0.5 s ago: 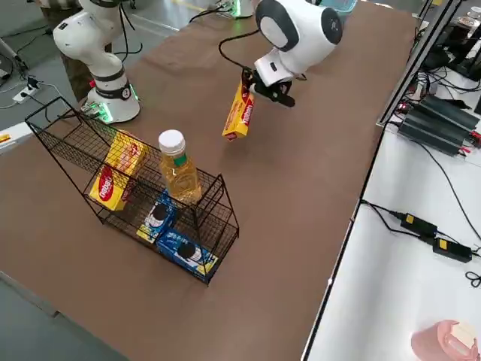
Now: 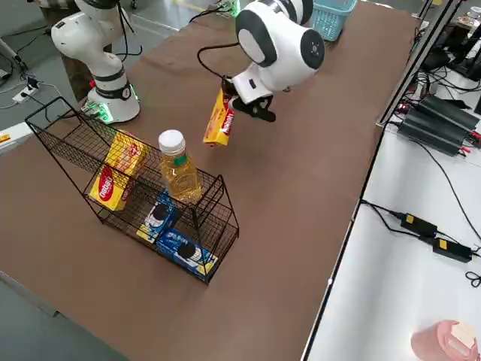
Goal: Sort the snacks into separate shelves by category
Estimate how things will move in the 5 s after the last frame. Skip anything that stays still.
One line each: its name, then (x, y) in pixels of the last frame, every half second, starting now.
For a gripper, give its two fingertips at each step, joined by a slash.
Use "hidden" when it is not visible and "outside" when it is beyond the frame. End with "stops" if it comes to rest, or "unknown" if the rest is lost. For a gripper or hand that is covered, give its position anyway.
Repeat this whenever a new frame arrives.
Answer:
yellow Nabati wafer box: (219, 117) (207, 112) (194, 108) (184, 105) (185, 108) (184, 115) (179, 130) (174, 146) (171, 158) (168, 166) (167, 176)
robot's right gripper: (227, 96)/(234, 98) (204, 82)/(211, 85) (190, 82)/(196, 85) (185, 89)/(190, 92) (185, 92)/(190, 94) (182, 98)/(187, 100) (182, 118)/(186, 119) (171, 133)/(177, 133) (169, 140)/(175, 140) (166, 147)/(172, 147) (167, 149)/(175, 148)

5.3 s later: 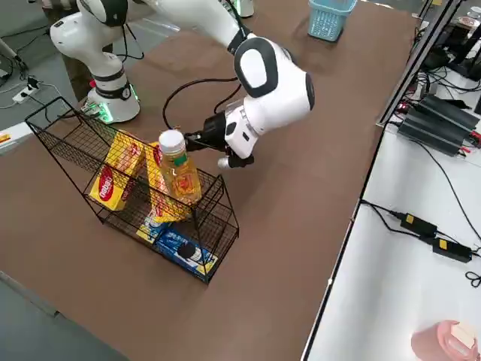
yellow Nabati wafer box: (167, 181) (164, 188) (162, 193) stops
robot's right gripper: (169, 152)/(178, 152) (175, 155)/(184, 154) (186, 148)/(197, 146) (208, 158)/(225, 148) (249, 152)/(260, 137) (279, 119)/(292, 105) (273, 73)/(292, 64) (242, 63)/(258, 50) (242, 59)/(260, 47) (240, 45)/(259, 31) (237, 52)/(254, 37)

